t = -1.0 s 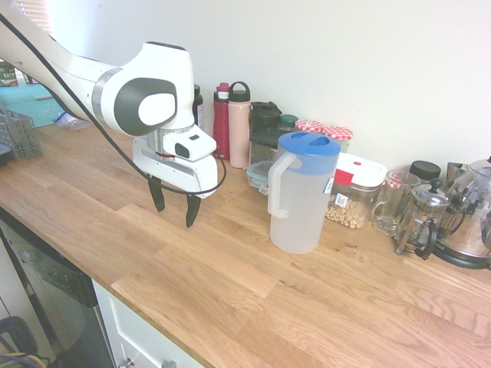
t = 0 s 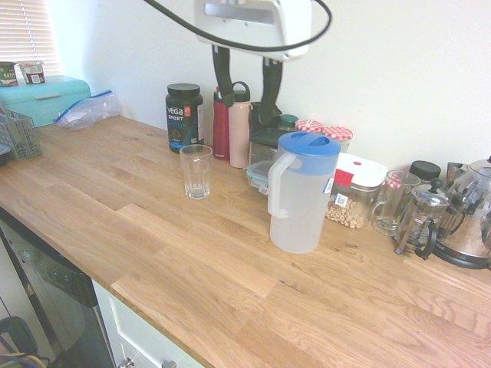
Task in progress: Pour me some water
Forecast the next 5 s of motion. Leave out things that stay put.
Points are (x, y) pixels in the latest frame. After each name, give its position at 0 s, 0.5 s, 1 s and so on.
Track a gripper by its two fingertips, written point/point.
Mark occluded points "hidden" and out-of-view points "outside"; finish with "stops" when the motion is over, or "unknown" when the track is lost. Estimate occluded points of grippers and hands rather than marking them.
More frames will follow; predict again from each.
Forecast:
translucent pitcher with blue lid: (302, 192) (302, 192) (302, 192) (301, 192) (300, 191) (298, 188) (286, 159) (240, 137) (231, 145) (222, 154) (220, 160)
gripper: (256, 112)/(224, 99) (298, 168)/(264, 150) (298, 193)/(264, 177) (299, 190)/(272, 179) (287, 186)/(272, 180) (282, 183)/(278, 181) (272, 144)/(268, 143) (235, 124)/(231, 124) (217, 125)/(213, 125) (213, 118)/(209, 119) (224, 132)/(221, 133)

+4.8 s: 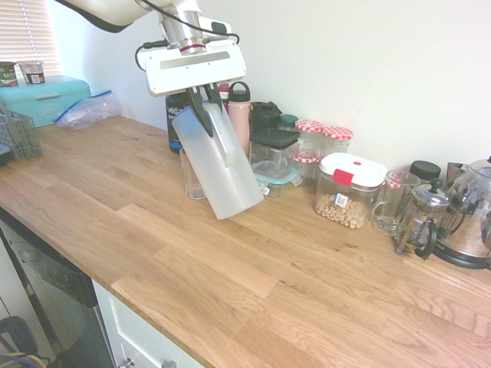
translucent pitcher with blue lid: (217, 159) (224, 163) (229, 167) (232, 156) (240, 149) (265, 164) (289, 178) (307, 197) (304, 208) (301, 212) (301, 214)
gripper: (218, 127)/(215, 128) (228, 135)/(225, 136) (226, 134)/(223, 136) (229, 133)/(225, 135) (226, 107)/(222, 108) (251, 124)/(246, 123) (267, 162)/(263, 160) (293, 188)/(289, 186) (284, 195)/(281, 193) (281, 203)/(278, 201) (286, 208)/(272, 200)

